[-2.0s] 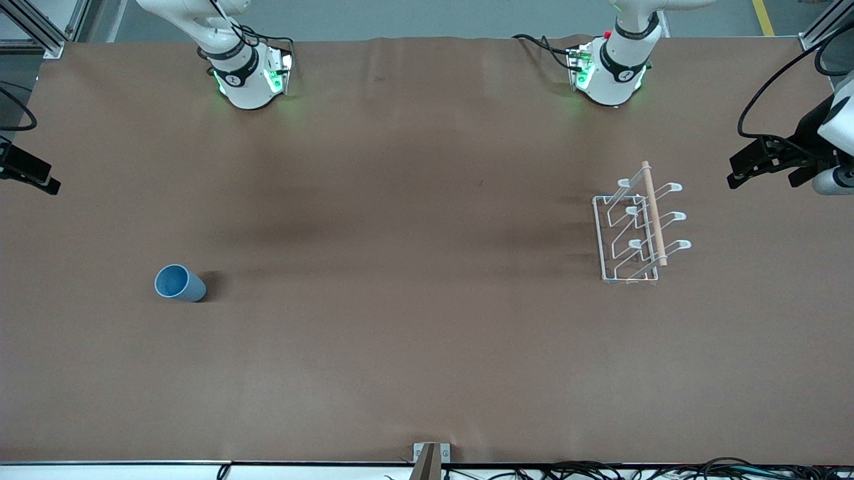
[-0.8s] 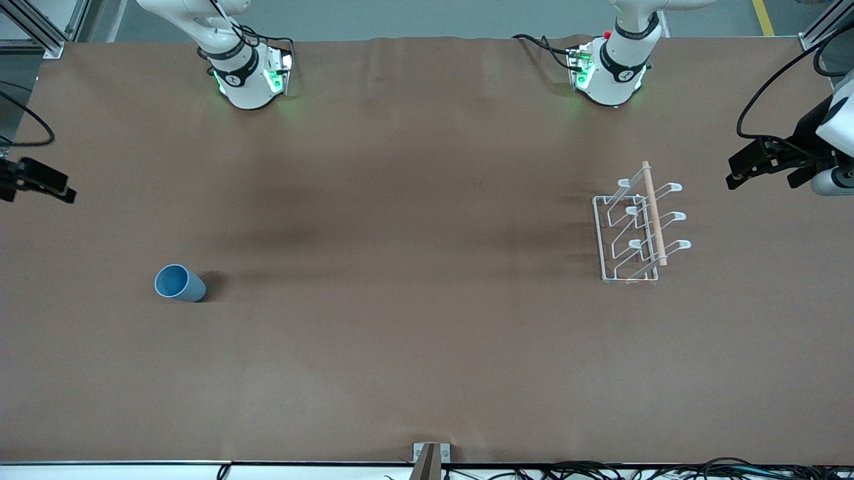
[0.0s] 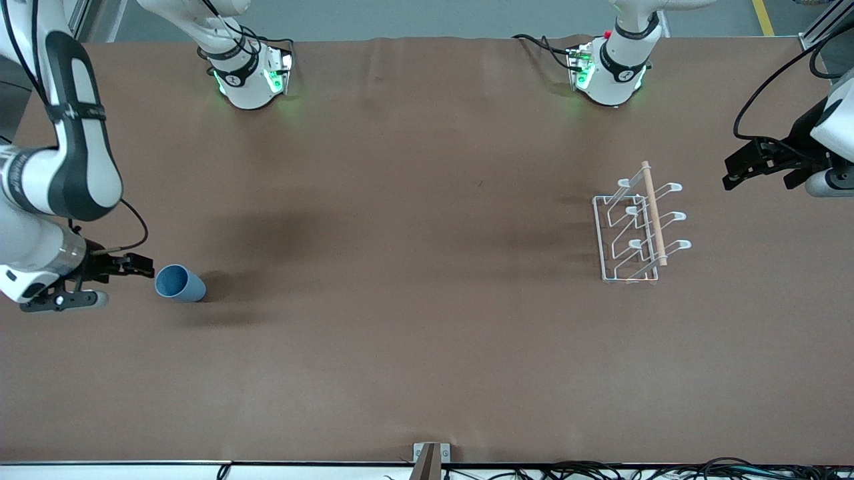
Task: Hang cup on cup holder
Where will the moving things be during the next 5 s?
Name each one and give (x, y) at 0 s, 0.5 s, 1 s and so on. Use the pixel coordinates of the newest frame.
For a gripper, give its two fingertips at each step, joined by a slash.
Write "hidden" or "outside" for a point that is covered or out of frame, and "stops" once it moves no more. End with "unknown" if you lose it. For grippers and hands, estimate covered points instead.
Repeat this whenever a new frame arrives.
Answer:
blue cup: (180, 283) (180, 283) (180, 283) (180, 285) (183, 272) (262, 233) (366, 199) (424, 180) (431, 177) (431, 177) (424, 185)
robot's left gripper: (728, 186)/(784, 184) (727, 186)/(784, 184) (726, 186)/(783, 185) (723, 187)/(779, 186) (723, 187)/(780, 186) (723, 187)/(780, 186) (704, 189)/(759, 198) (574, 164)/(618, 191) (477, 126)/(508, 165) (442, 132)/(466, 171) (437, 143)/(458, 184)
robot's right gripper: (107, 278)/(149, 274) (135, 286)/(173, 281) (153, 287)/(182, 283) (163, 288)/(165, 288) (161, 280)/(163, 279) (252, 237)/(253, 236) (362, 192)/(363, 192) (420, 180)/(421, 180) (425, 175)/(426, 174) (423, 177)/(424, 177) (415, 186)/(416, 186)

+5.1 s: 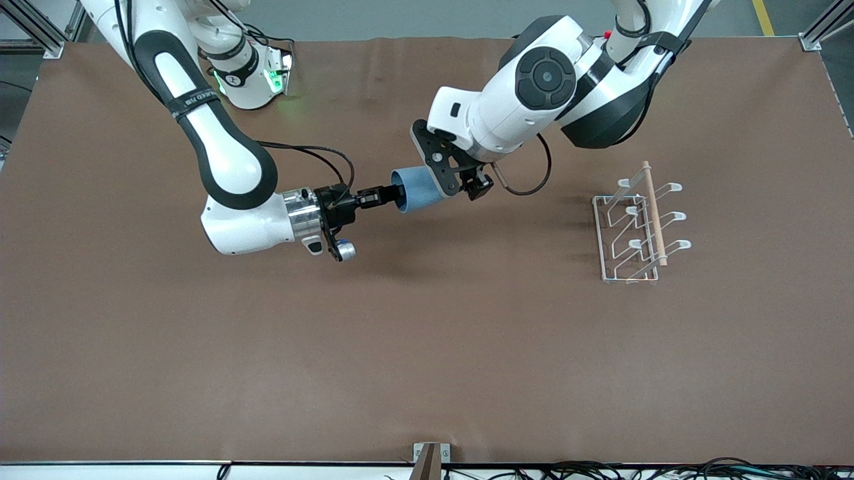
blue cup: (423, 187) (435, 174) (454, 173) (475, 176) (528, 188) (593, 202) (638, 222) (645, 237) (634, 242) (623, 247) (622, 249)
robot's left gripper: (437, 146)/(458, 187) (426, 149)/(445, 191) (425, 152)/(439, 187) (457, 161)/(469, 195) (530, 163)/(536, 196) (599, 182)/(599, 214) (656, 212)/(653, 245) (652, 224)/(648, 256) (651, 227)/(648, 259) (654, 231)/(655, 269) (660, 227)/(690, 253)
robot's right gripper: (416, 185)/(417, 185) (429, 166)/(430, 166) (428, 168)/(429, 168) (416, 169)/(425, 165) (307, 219)/(328, 215) (179, 249)/(215, 247) (52, 244)/(104, 247) outside/(43, 175) (12, 169)/(64, 177) stops

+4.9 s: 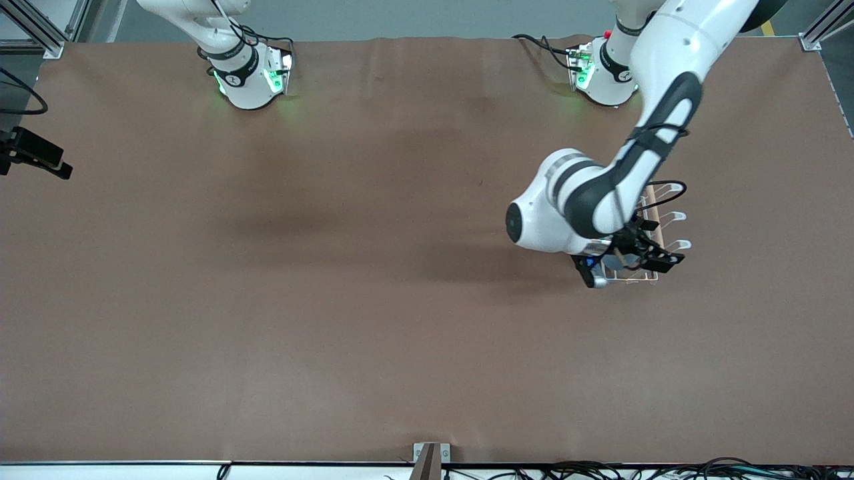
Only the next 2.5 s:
robot's left gripper: (659, 227)/(684, 256) (649, 231)/(696, 245) (668, 233)/(727, 237) (754, 174)/(815, 170) (751, 163)/(810, 158) (742, 166)/(800, 163)

